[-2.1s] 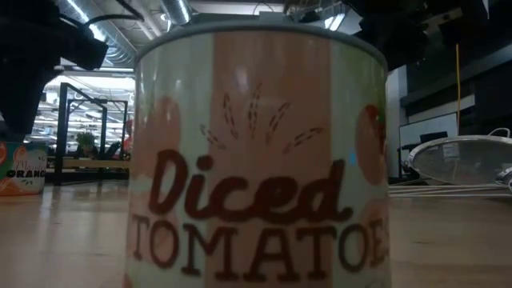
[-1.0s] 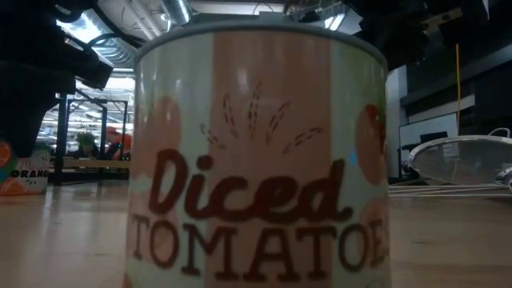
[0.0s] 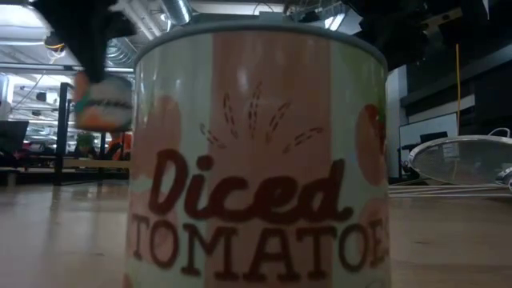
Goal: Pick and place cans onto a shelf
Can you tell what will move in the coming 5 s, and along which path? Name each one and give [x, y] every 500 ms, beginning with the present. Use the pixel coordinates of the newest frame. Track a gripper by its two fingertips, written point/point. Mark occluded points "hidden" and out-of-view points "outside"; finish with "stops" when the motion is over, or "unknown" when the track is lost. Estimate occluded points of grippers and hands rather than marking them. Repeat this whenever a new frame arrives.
mandarin oranges can: [103, 102] [142, 76] [142, 90] [142, 104] [135, 131] [135, 143] [135, 147] stops
left gripper: [94, 82]/[107, 80] [133, 62]/[148, 60] [133, 79]/[149, 77] [134, 97]/[150, 95] [130, 123]/[143, 121] [130, 135]/[142, 133] [130, 140]/[142, 139] [130, 142]/[143, 140] [130, 142]/[144, 140] [130, 142]/[148, 141] [133, 120]/[156, 118]

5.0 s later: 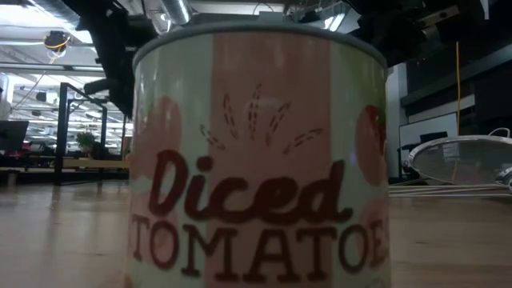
left gripper: [133, 120]/[156, 118] [141, 70]/[168, 70] [159, 71]/[186, 69] [176, 72]/[204, 68] [185, 109]/[215, 105] [191, 152]/[223, 148] [192, 181]/[224, 177] [193, 184]/[222, 180] [198, 184]/[213, 180] [198, 184]/[213, 180] [192, 132]/[206, 129]

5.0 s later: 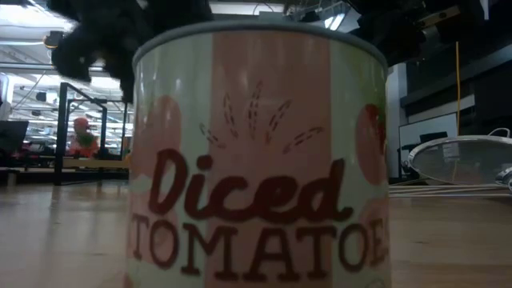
short yellow can: hidden hidden [146, 45] [118, 73] [120, 96] [128, 116] [129, 131] [125, 148] [125, 152] stops
left gripper: [192, 132]/[206, 129] [192, 48]/[206, 45] [136, 35]/[145, 33] [113, 67]/[120, 64] [118, 91]/[125, 89] [128, 112]/[134, 110] [128, 127]/[134, 125] [124, 145]/[132, 143] [124, 148]/[132, 145] [124, 147]/[134, 145] [132, 108]/[152, 107]

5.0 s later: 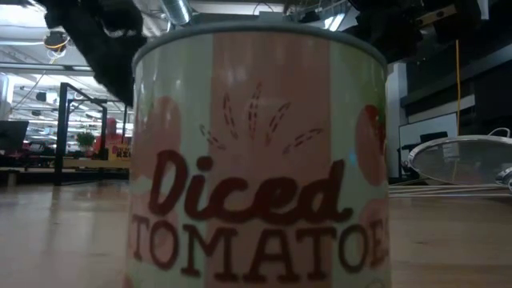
diced tomatoes can: [259, 166] [259, 166] [259, 166] [259, 166] [259, 166] [259, 166] [259, 166] [270, 164] [295, 158] [324, 151] [280, 68]
left gripper: [132, 108]/[152, 107] [133, 82]/[160, 82] [111, 82]/[153, 65] [90, 81]/[146, 48] [88, 100]/[146, 74] stops
right gripper: [324, 78]/[364, 82] [336, 56]/[376, 58] [320, 38]/[366, 44] [304, 19]/[356, 30] [280, 28]/[344, 38] [300, 52]/[376, 64] [309, 66]/[382, 70] [326, 72]/[389, 72] [341, 62]/[399, 61] [349, 46]/[411, 43] outside

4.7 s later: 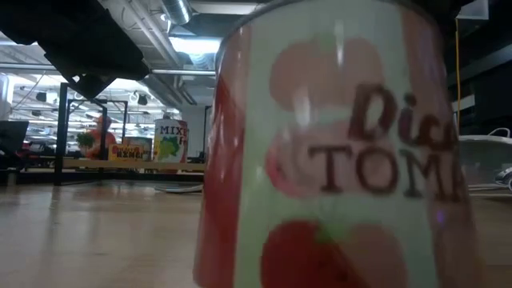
diced tomatoes can: [336, 149] [243, 14] hidden [224, 44] [218, 91] [214, 123] [211, 143] [210, 149] stops
left gripper: [88, 100]/[146, 74] [88, 100]/[146, 74] [95, 99]/[154, 76] [131, 95]/[194, 89] [135, 97]/[200, 91] stops
right gripper: [352, 40]/[416, 36] outside outside [230, 26]/[238, 30] [221, 77]/[227, 81] [215, 110]/[221, 113] [212, 130]/[218, 132] [210, 135]/[217, 137] [210, 137]/[216, 139] [209, 136]/[220, 139] [208, 135]/[224, 139]

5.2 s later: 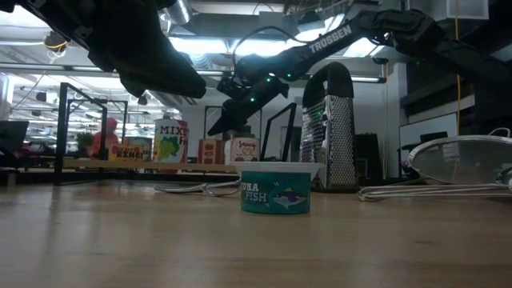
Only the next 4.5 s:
diced tomatoes can: [210, 152] [210, 152] [210, 152] [210, 152] [210, 152] [210, 152] [215, 142] [207, 109] [166, 59] [127, 88]
left gripper: [137, 98]/[202, 92] [137, 98]/[202, 92] [137, 98]/[202, 92] [137, 98]/[202, 92] [137, 98]/[202, 92] [136, 98]/[201, 93] [135, 95]/[200, 87] [102, 67]/[144, 40] [22, 68]/[57, 51] [15, 85]/[58, 87]
right gripper: [208, 134]/[224, 138] [211, 127]/[225, 126] [209, 128]/[220, 126] [206, 133]/[215, 131] [205, 139]/[214, 138] [204, 143]/[212, 141] [210, 132]/[217, 132] [205, 92]/[213, 92] [171, 24]/[180, 35] [141, 54]/[137, 41]

